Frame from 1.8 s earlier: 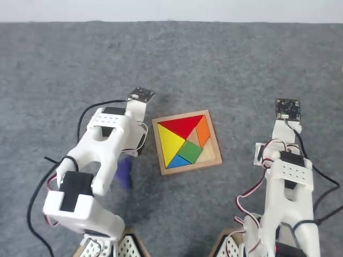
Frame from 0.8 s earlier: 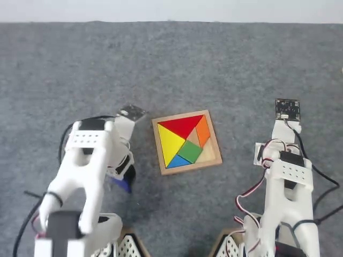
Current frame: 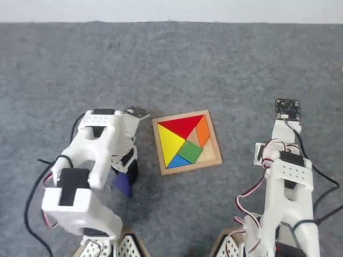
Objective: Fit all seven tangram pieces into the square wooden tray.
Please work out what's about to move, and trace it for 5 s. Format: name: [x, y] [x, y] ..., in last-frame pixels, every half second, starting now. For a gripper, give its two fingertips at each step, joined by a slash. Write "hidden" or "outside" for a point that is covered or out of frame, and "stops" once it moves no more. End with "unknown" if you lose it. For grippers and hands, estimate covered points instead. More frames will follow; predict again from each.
purple triangle tangram piece: [123, 181] [115, 183] [111, 177] [108, 170] [108, 170] [107, 169] [107, 170] [98, 157] [100, 134] [150, 130] [199, 134]
left gripper: [115, 172]/[132, 183] [112, 168]/[127, 174] [100, 171]/[115, 178] [87, 177]/[102, 184] [100, 176]/[116, 185] [100, 172]/[116, 180] [101, 168]/[116, 176] [95, 158]/[107, 163] [97, 134]/[108, 140] [146, 128]/[158, 134] [194, 131]/[207, 136]
right gripper: [269, 156]/[279, 157] [269, 156]/[279, 157] [269, 156]/[279, 157] [269, 156]/[279, 157] [269, 156]/[279, 157] [269, 156]/[279, 157] [269, 156]/[279, 157] [269, 156]/[279, 157] [269, 156]/[279, 157] [273, 157]/[283, 158] [278, 157]/[288, 159]

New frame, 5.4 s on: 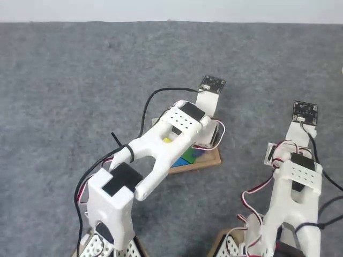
purple triangle tangram piece: [199, 145] [200, 151] [201, 156] [204, 155] [206, 154] stops
left gripper: [192, 142]/[205, 147] [195, 147]/[205, 155] [197, 151]/[206, 161] [198, 150]/[207, 160] [198, 150]/[207, 161] [194, 154]/[204, 167] [189, 151]/[200, 163] [173, 141]/[186, 150] [140, 133]/[155, 138] [114, 131]/[129, 133] [109, 132]/[124, 132]
right gripper: [278, 157]/[288, 159] [278, 157]/[288, 159] [277, 157]/[288, 159] [277, 157]/[287, 159] [280, 157]/[290, 159] [301, 158]/[310, 163] [316, 158]/[326, 164] [309, 155]/[319, 160] [273, 156]/[284, 157] [231, 160]/[243, 156] [215, 162]/[227, 156]

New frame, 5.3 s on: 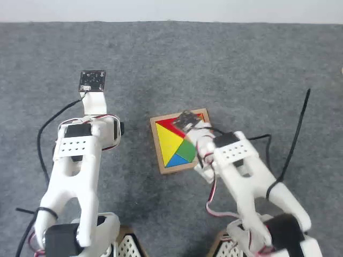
purple triangle tangram piece: [207, 154] [210, 154] [223, 148] [221, 143] [231, 140] [224, 141] [209, 148] [206, 150] [205, 151] stops
left gripper: [106, 132]/[121, 132] [106, 132]/[121, 132] [111, 134]/[127, 135] [113, 134]/[128, 135] [114, 134]/[129, 135] [114, 134]/[129, 135] [114, 134]/[129, 135] [114, 134]/[129, 135] [114, 134]/[129, 135] [114, 134]/[129, 135] [119, 130]/[131, 130]
right gripper: [205, 163]/[217, 155] [205, 159]/[217, 151] [218, 152]/[230, 145] [215, 147]/[227, 141] [225, 142]/[238, 139] [218, 140]/[231, 141] [203, 146]/[216, 149] [198, 148]/[210, 152] [192, 151]/[203, 152] [185, 154]/[196, 153] [208, 153]/[218, 152]

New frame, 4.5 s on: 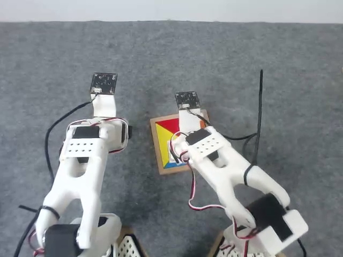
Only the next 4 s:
left gripper: [114, 134]/[129, 135] [119, 130]/[131, 130] [124, 127]/[134, 125] [129, 136]/[138, 136] [134, 149]/[143, 151] [139, 161]/[148, 166] [138, 164]/[147, 168] [127, 162]/[136, 166] [114, 162]/[123, 164]
right gripper: [185, 154]/[196, 153] [208, 153]/[218, 152] [232, 153]/[239, 151] [242, 155]/[249, 154] [249, 159]/[256, 159] [256, 163]/[263, 163] stops

